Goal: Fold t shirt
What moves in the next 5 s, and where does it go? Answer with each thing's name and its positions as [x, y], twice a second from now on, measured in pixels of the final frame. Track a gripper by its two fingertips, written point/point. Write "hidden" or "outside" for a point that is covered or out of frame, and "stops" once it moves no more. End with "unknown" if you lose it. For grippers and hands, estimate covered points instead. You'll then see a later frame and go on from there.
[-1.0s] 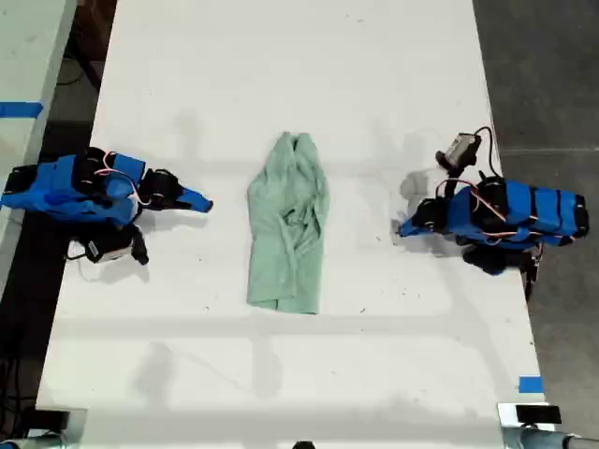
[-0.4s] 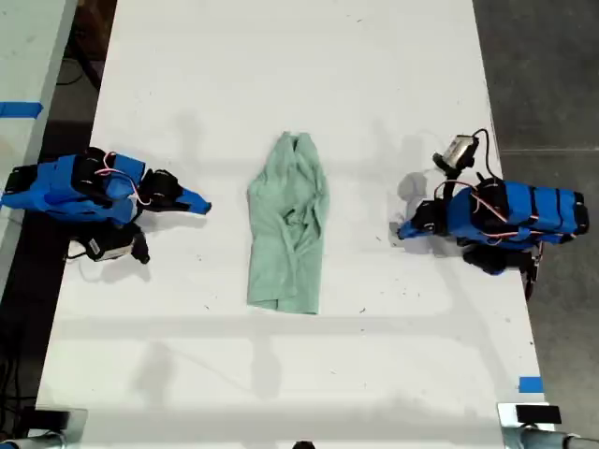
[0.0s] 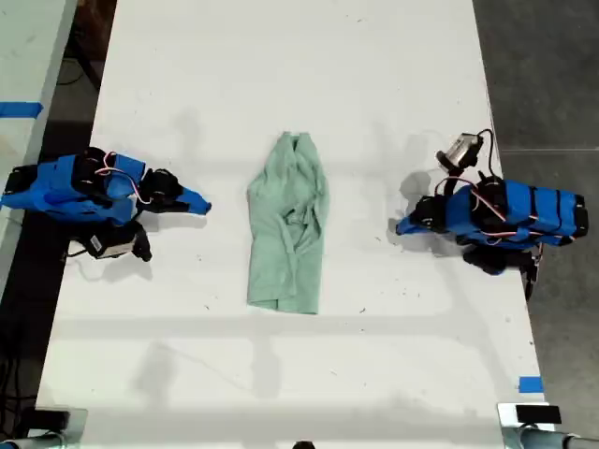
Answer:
green t-shirt: [288, 227] [288, 227] [288, 227] [289, 227] [287, 224] [287, 198] [287, 175] [285, 170] stops
robot's left gripper: [209, 212]/[209, 211] [227, 239]/[236, 237] [253, 280]/[269, 281] [266, 289]/[281, 291] [267, 290]/[268, 290] [273, 205]/[273, 205] [259, 154]/[280, 151] [232, 108]/[235, 107] [194, 201]/[194, 201] [199, 239]/[199, 239] [204, 228]/[210, 225]
robot's right gripper: [399, 228]/[399, 229] [359, 247]/[367, 247] [318, 285]/[333, 283] [312, 289]/[315, 289] [310, 291]/[312, 291] [303, 205]/[306, 205] [338, 140]/[354, 145] [381, 130]/[384, 131] [389, 224]/[389, 224] [401, 250]/[402, 250] [402, 256]/[405, 256]

